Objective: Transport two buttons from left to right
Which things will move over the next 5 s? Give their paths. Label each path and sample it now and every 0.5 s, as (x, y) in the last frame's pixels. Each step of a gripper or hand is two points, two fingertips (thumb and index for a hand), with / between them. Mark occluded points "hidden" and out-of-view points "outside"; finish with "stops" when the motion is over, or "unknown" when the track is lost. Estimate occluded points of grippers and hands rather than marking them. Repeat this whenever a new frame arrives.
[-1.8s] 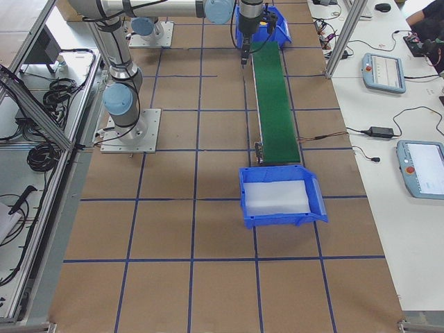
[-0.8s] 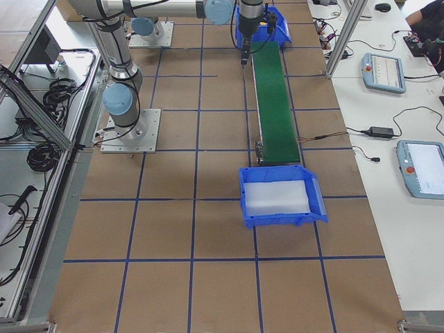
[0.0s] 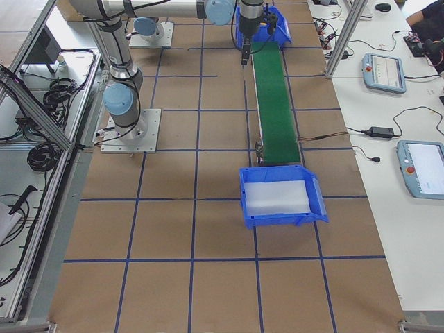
robot's left gripper: (256, 3)/(257, 11) (255, 15)/(259, 22) (250, 20)/(255, 26) (248, 23)/(254, 30) (246, 24)/(254, 30) (247, 26)/(252, 31) (248, 26)/(251, 28) (250, 16)/(253, 18) (255, 14)/(259, 16) (261, 27)/(266, 28) (263, 37)/(268, 38)

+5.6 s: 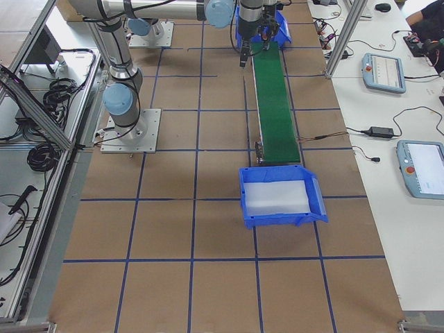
red push button: (266, 45) (266, 46) (267, 47) (267, 48) (267, 50) (268, 51) (268, 53) (268, 55) (268, 56) stops
robot's left gripper: (263, 41)/(269, 42) (262, 40)/(271, 42) (264, 27)/(276, 30) (265, 16)/(273, 20) (263, 12)/(267, 18) (260, 13)/(260, 20) (260, 15)/(259, 21) (264, 17)/(263, 22) (266, 21)/(265, 26) (265, 24)/(265, 28) (264, 20)/(264, 22)

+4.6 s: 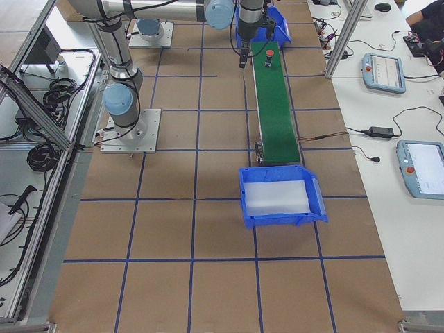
red push button: (268, 58) (269, 60) (269, 62) (270, 64) (270, 65) (271, 67) (271, 69) (271, 71) (271, 73) (271, 75) (272, 77)
yellow push button: hidden hidden hidden (265, 37) (266, 41) (268, 46) (268, 47) (268, 48) (268, 50) stops
robot's left gripper: (265, 25)/(265, 28) (264, 17)/(264, 19) (265, 14)/(265, 17) (265, 26)/(266, 29) (269, 39)/(270, 43) (269, 38)/(271, 43) (263, 20)/(265, 27) outside outside stops
robot's right gripper: (243, 54)/(242, 67) (244, 54)/(242, 68) (244, 54)/(242, 68) (243, 52)/(242, 65) (243, 51)/(241, 65) (243, 52)/(241, 65) (242, 52)/(241, 65) (243, 51)/(241, 65) (243, 52)/(242, 65) (250, 57)/(250, 70) (253, 59)/(253, 72)

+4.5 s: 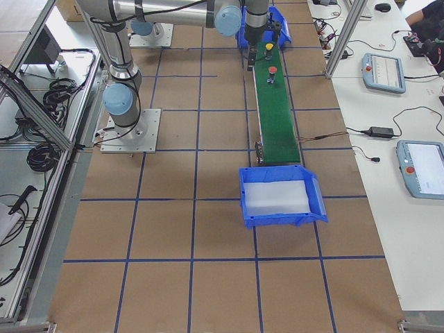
yellow push button: (268, 51) (269, 53) (269, 54) (269, 56) (269, 58) (270, 60) (270, 61) (271, 63) (271, 65) (271, 66) hidden
human hand: outside outside outside (431, 25)/(437, 28) (430, 30)/(435, 33) (430, 34)/(433, 38) stops
robot's right gripper: (250, 57)/(250, 70) (252, 58)/(253, 72) (253, 64)/(253, 78) (260, 75)/(264, 89) (270, 98)/(280, 113) (270, 116)/(286, 128) (268, 123)/(288, 128) (266, 127)/(286, 130) (268, 128)/(288, 129) (266, 125)/(286, 126) (263, 124)/(283, 125)

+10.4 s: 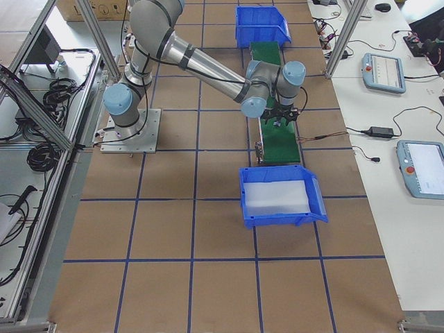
red push button: (278, 119) (279, 122) (280, 122) (283, 121) (285, 136) (286, 160) (284, 186) (284, 202) (279, 205) stops
yellow push button: hidden hidden hidden (275, 95) hidden hidden (277, 101) (277, 103) (278, 104) (278, 106) (278, 108)
robot's right gripper: (266, 123)/(286, 124) (267, 122)/(286, 124) (267, 123)/(286, 124) (274, 126)/(282, 127) (286, 130)/(295, 130) (282, 164)/(291, 162) (280, 195)/(288, 193) (278, 206)/(287, 205) (272, 207)/(281, 206) (268, 204)/(287, 202) (274, 173)/(294, 170)

